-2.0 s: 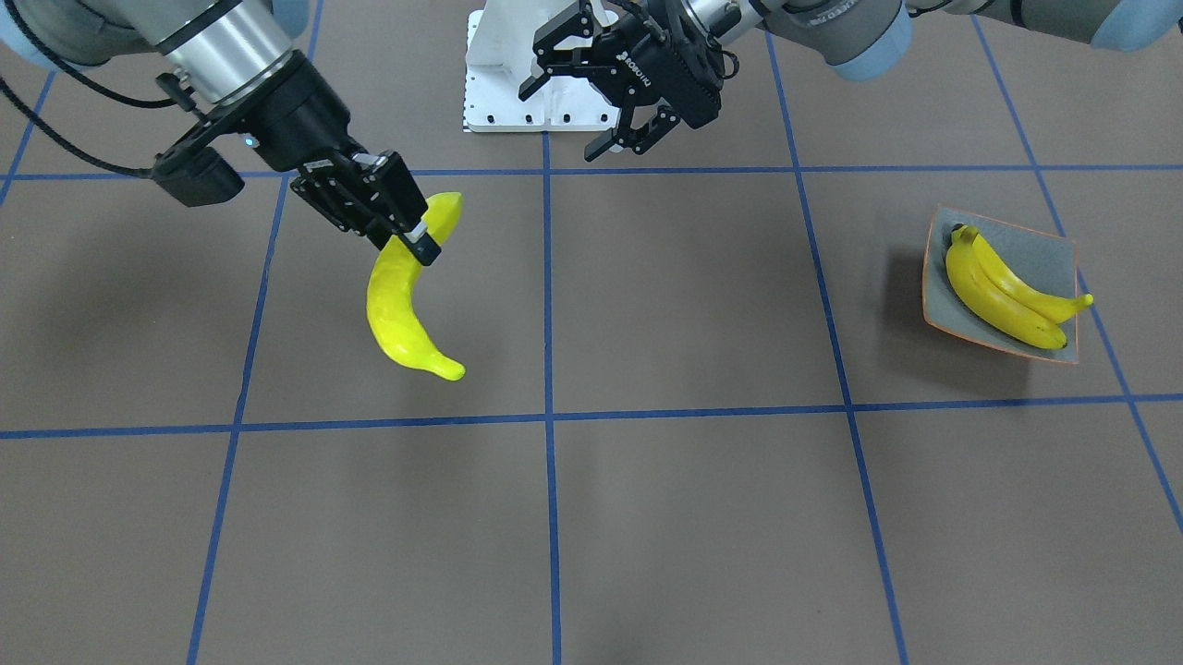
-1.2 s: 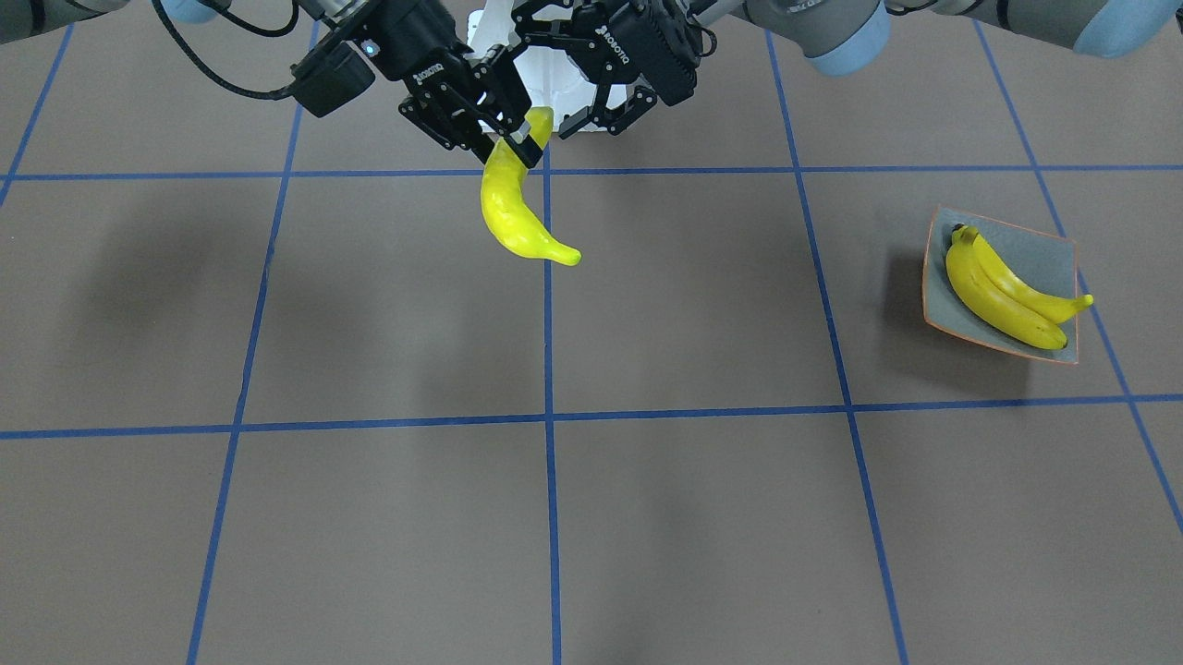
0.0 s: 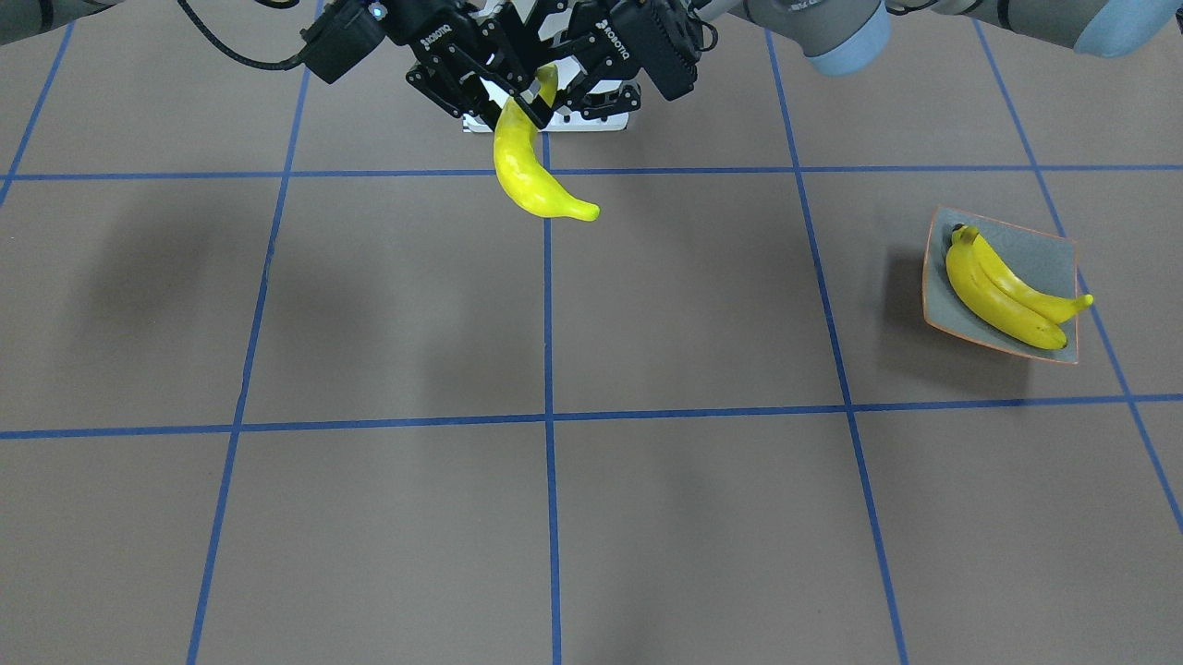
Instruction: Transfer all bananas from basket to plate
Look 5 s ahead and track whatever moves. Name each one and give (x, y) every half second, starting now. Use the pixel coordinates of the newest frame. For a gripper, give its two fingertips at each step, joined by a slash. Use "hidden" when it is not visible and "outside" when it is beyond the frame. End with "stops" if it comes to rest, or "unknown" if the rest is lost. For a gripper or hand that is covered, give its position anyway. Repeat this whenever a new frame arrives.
bright yellow banana: (523, 161) (530, 162) (619, 185) (753, 221) (887, 256) (971, 281) (983, 293) (982, 303) stops
robot's left gripper: (534, 116)/(510, 88) (540, 121)/(516, 94) (599, 141)/(576, 118) (734, 188)/(712, 175) (850, 209)/(829, 205) (930, 236)/(909, 240) (951, 253)/(929, 259) (981, 252)/(931, 260) (985, 233)/(926, 232) (970, 233)/(910, 226) (968, 233)/(908, 226)
robot's right gripper: (539, 126)/(509, 139) (536, 87)/(477, 123) (457, 124)/(397, 154) (295, 250)/(230, 261) (100, 315)/(25, 322) outside outside outside outside outside outside

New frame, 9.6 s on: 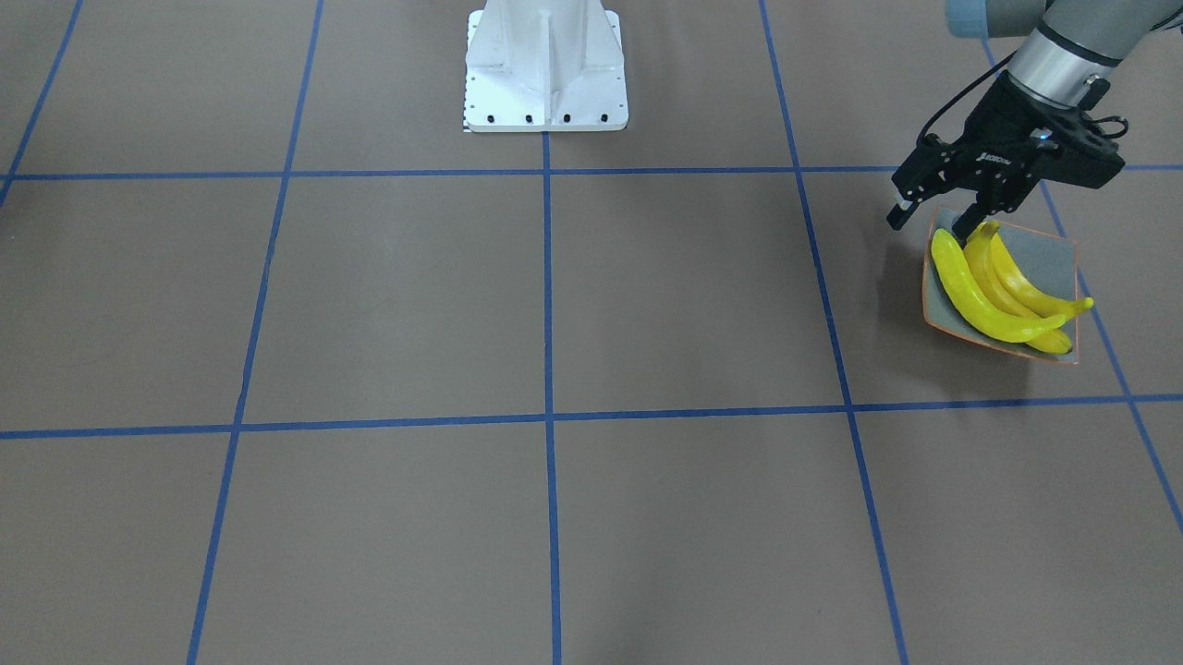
golden yellow banana: hidden hidden hidden hidden hidden hidden (433, 230) (515, 178) (555, 144) (576, 119) (582, 107)
robot's left gripper: (955, 236)/(895, 226) (952, 237)/(892, 227) (938, 239)/(878, 227) (910, 241)/(848, 225) (828, 242)/(767, 220) (722, 209)/(661, 179) (668, 180)/(605, 139) (651, 171)/(587, 127) (635, 168)/(571, 125) (624, 163)/(564, 120) (602, 157)/(565, 129)
robot's right gripper: outside outside outside outside outside (250, 405)/(239, 396) (404, 287)/(387, 289) (504, 231)/(484, 237) (552, 191)/(529, 198) (563, 173)/(540, 182) (568, 166)/(544, 176)

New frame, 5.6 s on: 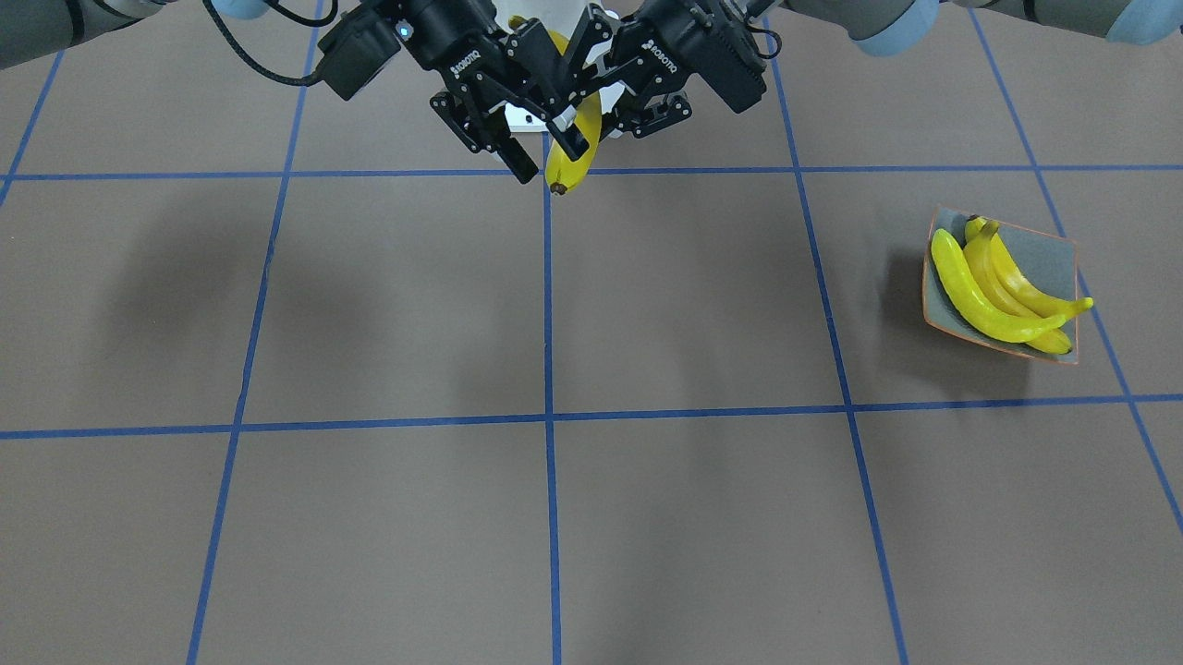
golden yellow banana: (575, 107) (580, 114) (683, 172) (796, 212) (909, 235) (1023, 257) (1030, 263) (1017, 267) (1006, 270) stops
robot's left gripper: (584, 144)/(555, 121) (591, 149)/(563, 127) (672, 196)/(646, 181) (830, 244)/(802, 231) (950, 255)/(920, 241) (1049, 277)/(1018, 261) (1068, 295)/(1039, 277) (1053, 293)/(1025, 273) (1052, 292)/(1012, 262) (1064, 284)/(1004, 243) outside/(1130, 252)
robot's right gripper: (573, 160)/(533, 179) (546, 139)/(487, 173) (390, 246)/(329, 261) (153, 335)/(78, 336) outside outside outside outside outside outside outside

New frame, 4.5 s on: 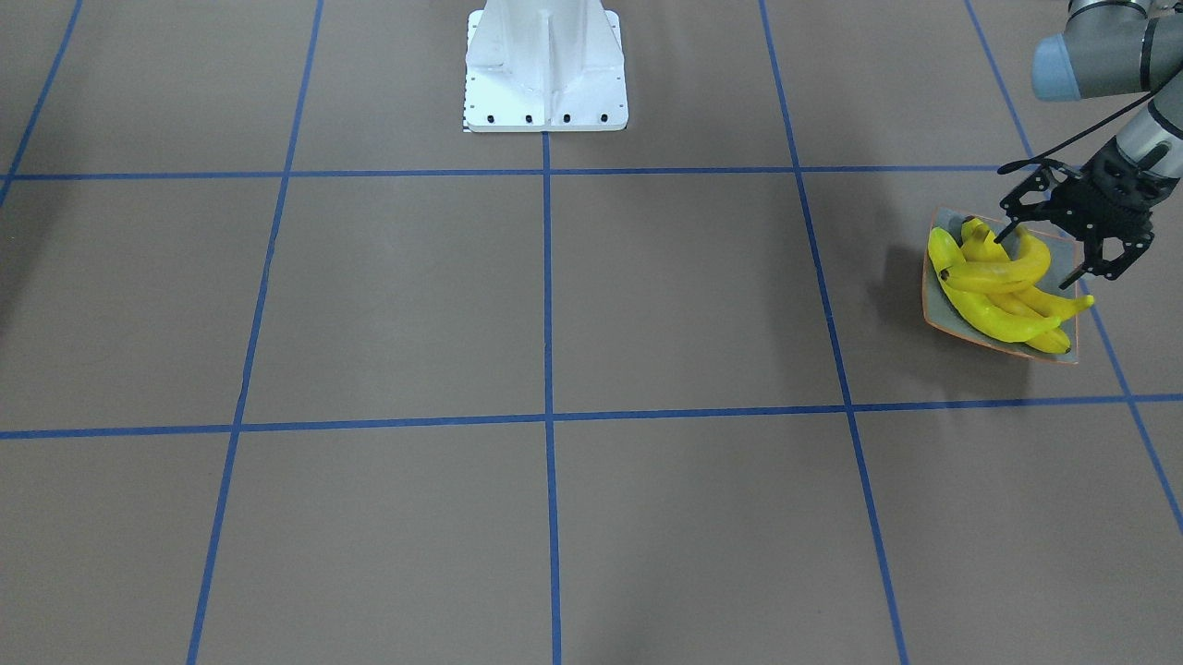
robot's left gripper: (1061, 284)/(1001, 243) outside/(1121, 253) outside outside outside outside outside outside outside outside outside

